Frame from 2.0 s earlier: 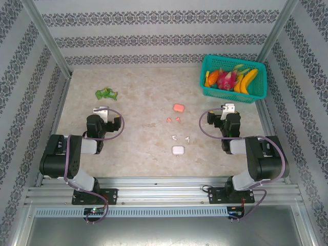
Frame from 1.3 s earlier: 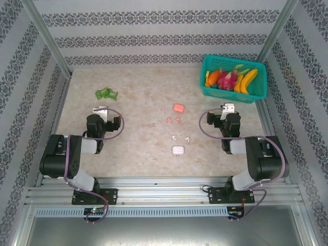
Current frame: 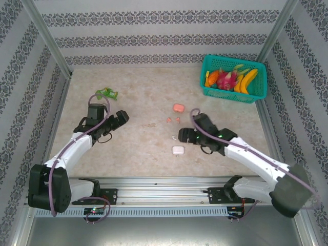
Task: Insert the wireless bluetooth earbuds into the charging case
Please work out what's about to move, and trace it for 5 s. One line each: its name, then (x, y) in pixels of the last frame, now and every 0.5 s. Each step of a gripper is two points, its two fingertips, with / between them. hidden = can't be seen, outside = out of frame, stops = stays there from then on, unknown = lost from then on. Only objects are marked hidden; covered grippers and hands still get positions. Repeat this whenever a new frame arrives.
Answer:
white charging case: (178, 150) (178, 150) (178, 150) (178, 150) (178, 150) (178, 150) hidden hidden hidden (150, 116) (148, 115)
robot's left gripper: (113, 126)/(126, 117) (123, 131)/(137, 123) (123, 129)/(139, 122) (122, 128)/(137, 121) (125, 129)/(140, 122) (126, 128)/(142, 121) (126, 128)/(142, 121) (127, 128)/(142, 122) (130, 132)/(143, 127) (137, 126)/(146, 123) (140, 125)/(147, 123)
robot's right gripper: (182, 134)/(197, 136) (175, 144)/(190, 144) (172, 147)/(186, 148) (170, 147)/(184, 149) (170, 149)/(184, 149) (170, 150)/(182, 149) (169, 151)/(181, 150) (165, 149)/(176, 149) (156, 118)/(165, 123) (149, 112)/(155, 120) (146, 108)/(151, 117)

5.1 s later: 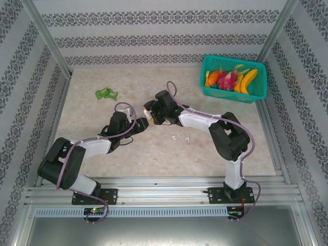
white charging case: (148, 115) (147, 115) (147, 115) (147, 115) (152, 109) (157, 114) (157, 114) (156, 112) (156, 110) (158, 108) (158, 108)
robot's left gripper: (141, 124)/(148, 121) (144, 118)/(149, 117) (146, 117)/(148, 116) (146, 116)/(148, 116) (152, 112)/(154, 111) (156, 116)/(158, 116) (157, 116)/(159, 116) (156, 116)/(157, 116) (156, 114)/(157, 114) (158, 111)/(159, 111) (158, 111)/(159, 110)
robot's right gripper: (146, 108)/(151, 117) (144, 109)/(149, 118) (145, 110)/(149, 119) (145, 108)/(150, 119) (163, 106)/(172, 114) (166, 116)/(175, 117) (163, 116)/(171, 117) (161, 113)/(168, 115) (166, 115)/(173, 118) (165, 109)/(168, 112) (164, 108)/(166, 110)

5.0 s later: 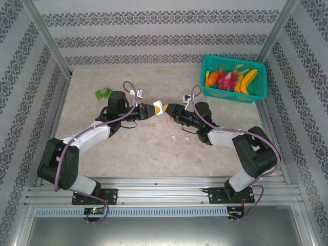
white charging case: (158, 108) (157, 107) (157, 107) (157, 106) (157, 106) (159, 105) (162, 106) (165, 106) (165, 110) (166, 114) (166, 114)
robot's left gripper: (158, 111)/(159, 110) (158, 110)/(159, 110) (158, 109)/(159, 109) (157, 109)/(158, 109) (156, 109)/(159, 108) (155, 109)/(159, 108) (148, 110)/(158, 109) (129, 99)/(146, 100) (133, 98)/(150, 104) (156, 109)/(161, 113) (161, 114)/(163, 116)
robot's right gripper: (164, 108)/(166, 110) (162, 108)/(164, 110) (160, 107)/(161, 108) (161, 108)/(161, 108) (161, 108)/(161, 108) (163, 108)/(163, 108) (166, 111)/(166, 111) (173, 109)/(173, 109) (174, 112)/(175, 112) (172, 113)/(172, 113) (171, 114)/(171, 114)

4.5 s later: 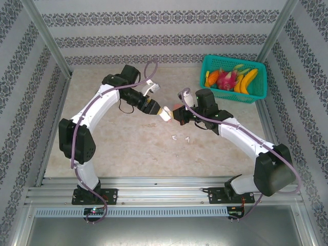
white charging case: (166, 114) (166, 114) (166, 114) (166, 114) (163, 112) (156, 107) (150, 103) (144, 99) (139, 95) (135, 91) (134, 89)
robot's left gripper: (156, 109)/(161, 113) (161, 114)/(163, 116) (162, 116)/(164, 117) (163, 117)/(164, 117) (163, 117)/(164, 118) (152, 107)/(154, 108) (140, 110)/(142, 112) (141, 103)/(143, 105) (143, 100)/(146, 103) (135, 95)/(138, 97) (131, 91)/(134, 92)
robot's right gripper: (172, 113)/(172, 113) (171, 114)/(171, 114) (171, 114)/(171, 114) (171, 114)/(171, 114) (174, 110)/(181, 108) (181, 117)/(191, 118) (181, 126)/(192, 128) (176, 131)/(187, 132) (175, 134)/(185, 135) (173, 134)/(184, 135) (171, 134)/(181, 134)

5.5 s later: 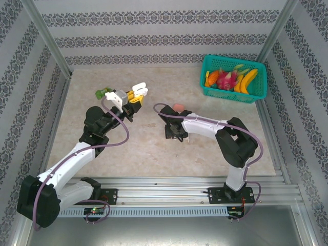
white charging case: (140, 90) (142, 94) (142, 94) (142, 95) (142, 95) (142, 96) (142, 97) (141, 98) (142, 95) (148, 89) (155, 86)
white earbud: (174, 137) (174, 137) (174, 138) (175, 138) (175, 138) hidden hidden hidden hidden hidden (159, 79)
robot's left gripper: (139, 93)/(142, 96) (142, 97)/(144, 100) (142, 97)/(144, 100) (142, 98)/(144, 101) (142, 99)/(144, 101) (142, 99)/(144, 102) (142, 100)/(144, 102) (139, 102)/(142, 104) (140, 102)/(143, 104) (148, 87)/(150, 90) (156, 89)/(158, 92)
robot's right gripper: (170, 135)/(180, 134) (170, 135)/(179, 133) (171, 136)/(178, 134) (171, 136)/(178, 135) (171, 137)/(178, 136) (172, 138)/(177, 136) (172, 136)/(176, 135) (172, 124)/(175, 123) (170, 100)/(173, 101) (169, 83)/(171, 84) (163, 79)/(165, 80)

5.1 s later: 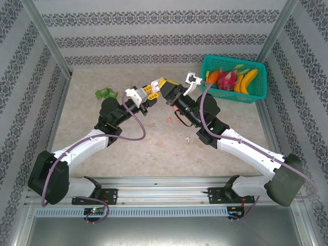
white charging case: (157, 85) (157, 84) (157, 83) (156, 84) (156, 85) (154, 86) (151, 90) (150, 96) (151, 100) (154, 105) (156, 109)
white earbud: (159, 79) (157, 83) (155, 84) (154, 85) hidden hidden hidden hidden (150, 99) hidden hidden
robot's left gripper: (156, 88)/(159, 92) (156, 87)/(158, 90) (156, 87)/(158, 90) (155, 87)/(158, 90) (155, 87)/(158, 90) (154, 90)/(156, 92) (151, 94)/(154, 96) (150, 101)/(152, 103) (151, 102)/(153, 104) (151, 104)/(153, 106) (156, 114)/(158, 116)
robot's right gripper: (161, 81)/(163, 81) (159, 84)/(161, 84) (156, 85)/(158, 85) (155, 87)/(157, 87) (155, 88)/(158, 88) (153, 89)/(157, 89) (152, 91)/(154, 92) (152, 97)/(154, 97) (153, 97)/(155, 98) stops

